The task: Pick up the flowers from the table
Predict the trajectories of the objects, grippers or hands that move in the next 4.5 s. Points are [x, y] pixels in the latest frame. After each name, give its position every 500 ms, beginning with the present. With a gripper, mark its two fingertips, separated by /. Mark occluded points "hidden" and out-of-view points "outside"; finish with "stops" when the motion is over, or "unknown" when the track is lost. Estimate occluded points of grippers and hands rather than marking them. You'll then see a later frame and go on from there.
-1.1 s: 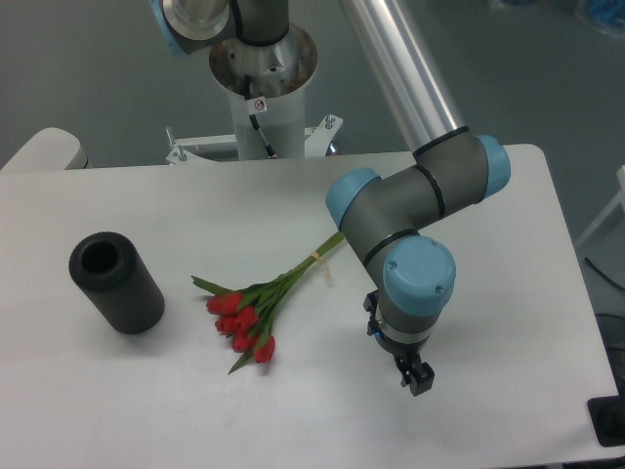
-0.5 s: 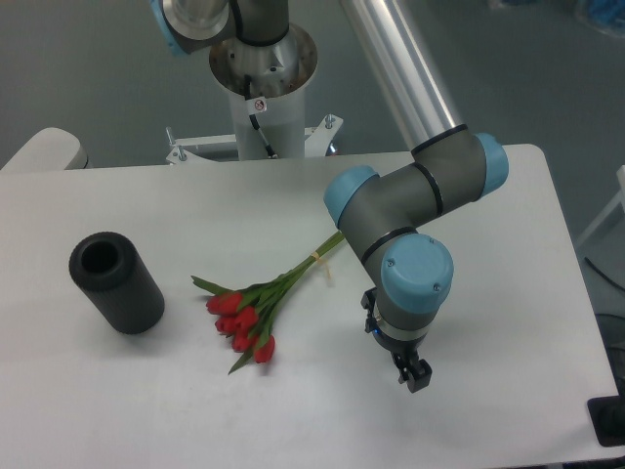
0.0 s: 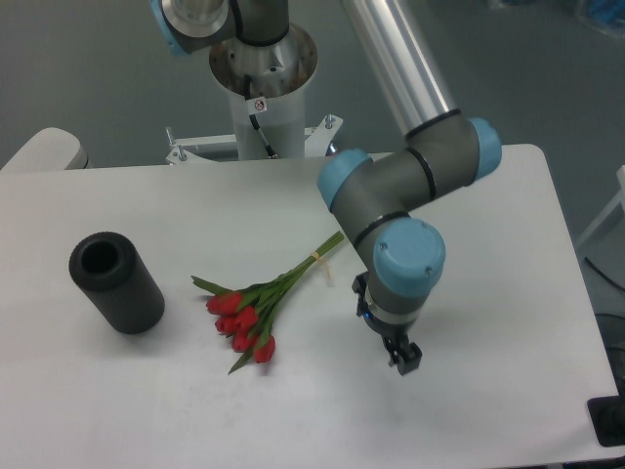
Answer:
bunch of red tulips: [271, 295] [271, 295] [272, 295] [272, 296] [272, 296] [283, 304] [296, 315] [306, 326] [319, 344] [328, 359]
gripper: [395, 362]/[368, 314] [359, 317]/[335, 272] [321, 305]/[294, 263] [308, 300]/[280, 261] [299, 292]/[289, 277] [303, 295]/[297, 286] [322, 307]/[314, 298] [330, 316]/[322, 306] [345, 336]/[337, 326] [356, 352]/[349, 343]

